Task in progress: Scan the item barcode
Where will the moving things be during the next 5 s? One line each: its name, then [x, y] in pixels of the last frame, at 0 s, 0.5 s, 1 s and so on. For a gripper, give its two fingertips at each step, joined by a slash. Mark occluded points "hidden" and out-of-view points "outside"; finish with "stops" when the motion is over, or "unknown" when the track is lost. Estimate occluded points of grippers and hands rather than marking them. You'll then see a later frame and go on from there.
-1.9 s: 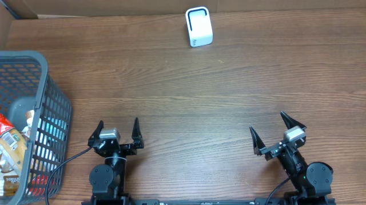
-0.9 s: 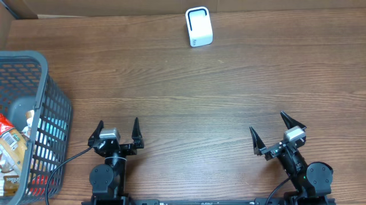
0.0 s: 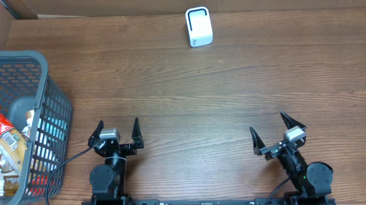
robot's left gripper: [105, 121]/[135, 119] [105, 121]/[135, 119] [103, 120]/[133, 118] [95, 120]/[129, 119] [94, 100]/[131, 103] [88, 79]/[127, 80] [32, 88]/[69, 67] outside outside/[8, 113] [7, 164]/[23, 137] [23, 157]/[24, 156]
robot's right gripper: [251, 127]/[280, 113] [252, 126]/[281, 112] [254, 125]/[283, 112] [264, 127]/[299, 112] [273, 123]/[310, 106] [263, 97]/[296, 84] [254, 95]/[283, 86] [252, 98]/[281, 93] [249, 99]/[277, 96] stops

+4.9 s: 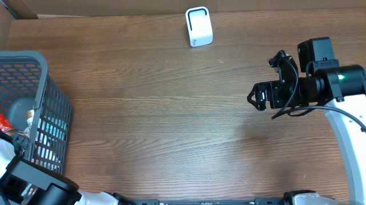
orange-ended spaghetti packet: [16, 147] [20, 140] [11, 106] [32, 68] [81, 67] [131, 85] [181, 102] stops
cream and brown food pouch: [13, 163] [18, 160] [20, 159] hidden hidden hidden [20, 159] stops
robot's left gripper: [23, 159]/[27, 153] [27, 151]/[28, 151] [7, 101]/[8, 100] outside [123, 71]/[123, 71] [165, 99]/[165, 99] [172, 84]/[189, 79] [48, 69]/[78, 51] outside [10, 118]/[25, 97] [32, 129]/[46, 111]

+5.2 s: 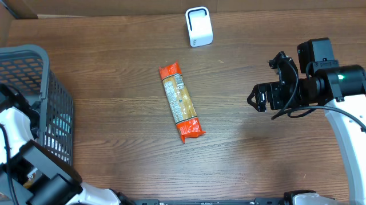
white tube with gold cap: [44, 134] [44, 134] [39, 121] [24, 99] [20, 103] [32, 119] [40, 122] [40, 122] [42, 124] [47, 126] [47, 126]
cream and brown food pouch: [20, 159] [22, 153] [23, 140] [24, 121] [18, 122] [28, 144] [29, 154] stops
robot's left gripper: [39, 130]/[54, 114] [45, 128]/[46, 128] [39, 114]/[40, 114] [15, 89]/[16, 89] outside [30, 115]/[31, 114] [32, 121]/[42, 110] [40, 113]/[52, 103] [41, 111]/[53, 100] [47, 133]/[59, 122] [50, 130]/[50, 130]

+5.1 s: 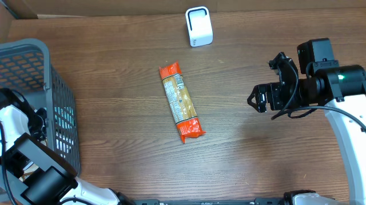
white tube with gold cap: [47, 126] [10, 90] [84, 49] [134, 73] [150, 99] [157, 109] stops
robot's left gripper: [51, 131]/[51, 131] outside [90, 47]/[91, 47] [153, 90]/[153, 90] [150, 108]/[157, 105] [133, 73]/[145, 69] [1, 114]/[16, 97] [17, 135]/[27, 120] [39, 148]/[56, 133] [41, 145]/[49, 139] [44, 142]/[44, 142]

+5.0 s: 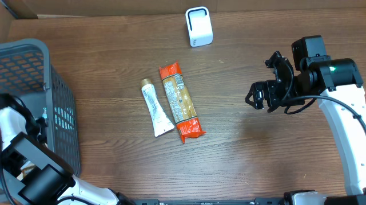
cream and brown food pouch: [30, 151] [33, 145] [33, 143] [33, 137] [33, 136] [32, 136] [32, 134] [31, 125] [58, 108] [91, 89] [138, 88]
robot's left gripper: [44, 142]/[44, 142] [28, 123]/[36, 119] [21, 120]/[35, 114] [33, 120]/[47, 115] [26, 125]/[42, 120] [27, 126]/[38, 124] [30, 127]/[34, 126] [19, 102]/[23, 100] outside [38, 54]/[43, 53] [143, 70]/[147, 70]

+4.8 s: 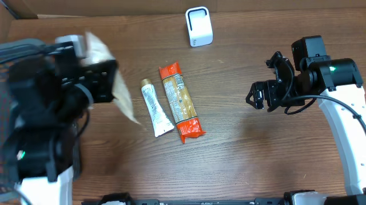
cream and brown food pouch: [111, 77] [180, 104] [229, 118] [238, 121] stops
teal packet: hidden [57, 119] [57, 119] [57, 119] [57, 119] [57, 119] [57, 119] [57, 119] [55, 113] [48, 83] [51, 52]
robot's left gripper: [108, 65]/[112, 65] [194, 78]/[198, 79] [240, 99]/[258, 111] [195, 45]/[227, 55] [11, 91]/[36, 59] [27, 121]/[34, 89] [48, 126]/[54, 99] [56, 126]/[63, 101] [61, 111]/[61, 110] [29, 75]/[30, 74] [96, 52]/[97, 51]
robot's right gripper: [248, 101]/[275, 99] [249, 97]/[277, 96] [316, 53]/[345, 70] [312, 61]/[341, 77] [310, 64]/[338, 80] [309, 64]/[338, 80] [282, 78]/[310, 89] [275, 83]/[303, 93] stops

